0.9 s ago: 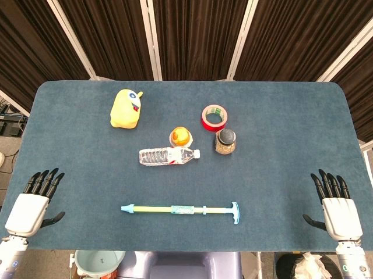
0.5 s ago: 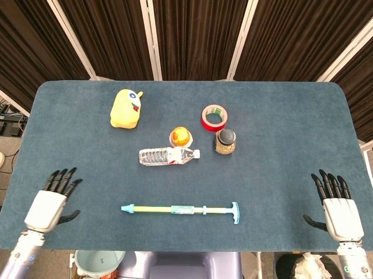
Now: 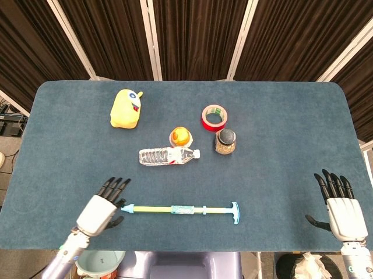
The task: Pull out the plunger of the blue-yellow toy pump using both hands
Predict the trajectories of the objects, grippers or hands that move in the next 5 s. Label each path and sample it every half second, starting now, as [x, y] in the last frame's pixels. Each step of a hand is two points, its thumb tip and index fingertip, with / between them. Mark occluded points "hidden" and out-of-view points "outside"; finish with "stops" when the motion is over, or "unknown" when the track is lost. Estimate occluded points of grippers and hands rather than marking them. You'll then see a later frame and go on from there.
blue-yellow toy pump: [181, 210] [181, 210] [183, 209] [187, 209] [192, 212] [195, 218] [195, 218] [196, 219] [199, 220] [199, 218] [200, 214]
left robot hand: [123, 217]/[130, 179] [142, 216]/[154, 184] [147, 209]/[158, 181] [151, 208]/[160, 184] [155, 210]/[163, 187] [157, 213]/[166, 191] [157, 213]/[167, 191] [158, 216]/[166, 192] [157, 216]/[165, 192] [156, 215]/[162, 191] [154, 212]/[159, 187]
right robot hand: [306, 216]/[315, 174] [311, 214]/[321, 172] [308, 213]/[318, 173] [291, 223]/[295, 189] [259, 237]/[262, 210] [245, 233]/[248, 207] [243, 234]/[247, 210] [246, 235]/[252, 213] [252, 236]/[259, 218] [254, 234]/[261, 219] [258, 228]/[264, 214]

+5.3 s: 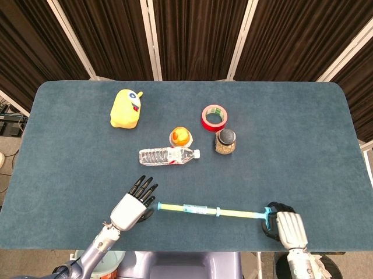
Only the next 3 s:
blue-yellow toy pump: [202, 210] [209, 203] [218, 198] [223, 196] [228, 197] [237, 202] [239, 205]
left robot hand: [153, 210]/[157, 184] [150, 207]/[154, 182] [146, 207]/[149, 181] [142, 210]/[144, 184] [138, 213]/[140, 187] [132, 212]/[137, 188] [134, 208]/[140, 186]
right robot hand: [262, 223]/[268, 207] [279, 208]/[287, 192] [297, 197]/[306, 187] [310, 191]/[320, 184] [320, 186]/[330, 179] [329, 183]/[339, 177] [326, 190]/[335, 183]

